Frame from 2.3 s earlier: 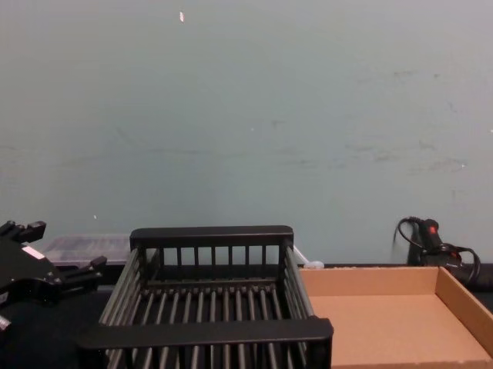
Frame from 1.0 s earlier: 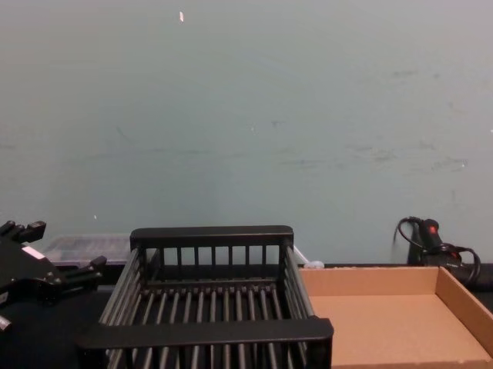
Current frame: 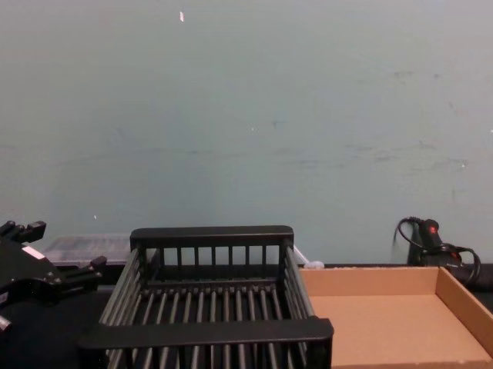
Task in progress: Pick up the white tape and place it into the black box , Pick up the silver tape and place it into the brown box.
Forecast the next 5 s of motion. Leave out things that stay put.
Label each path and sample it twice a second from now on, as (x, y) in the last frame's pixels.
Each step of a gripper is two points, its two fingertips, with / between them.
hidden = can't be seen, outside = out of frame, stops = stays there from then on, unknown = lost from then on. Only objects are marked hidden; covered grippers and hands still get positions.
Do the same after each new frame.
silver tape roll: hidden hidden hidden hidden hidden hidden hidden (477, 315) (471, 327) (463, 342) (465, 344)
right gripper: outside outside outside outside outside outside outside (484, 296)/(491, 289) (478, 294)/(491, 282) (470, 292)/(491, 272) (458, 300)/(491, 265)

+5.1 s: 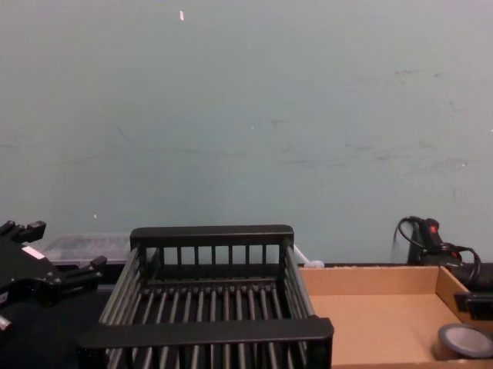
right gripper: (456, 301)/(491, 264) (453, 304)/(491, 268) (459, 311)/(491, 274) (467, 355)/(491, 315) outside outside outside outside outside outside outside

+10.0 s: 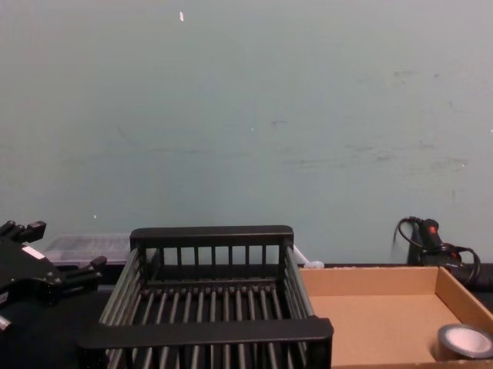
white tape roll: hidden (428, 367) (399, 326) (364, 289) (310, 270) (274, 263) (257, 259) (253, 298) (251, 327) (250, 331) (250, 335)
right gripper: outside (450, 367)/(461, 361) (414, 308)/(424, 300) (374, 259)/(384, 249) (322, 241)/(331, 231) (286, 235)/(294, 227) (269, 232)/(277, 224) (264, 235)/(277, 222) (263, 236)/(285, 215) (264, 235)/(297, 206) (265, 234)/(309, 198)

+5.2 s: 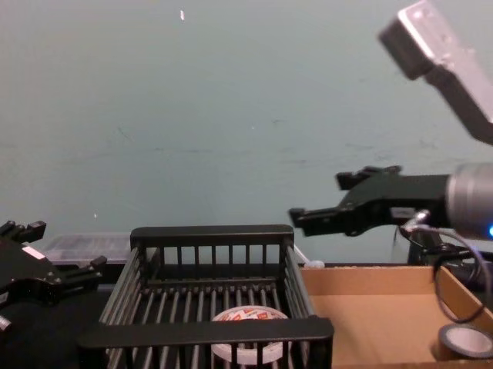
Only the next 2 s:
right gripper: (291, 216)/(338, 180) (389, 242)/(445, 201) (442, 283)/(491, 244) stops

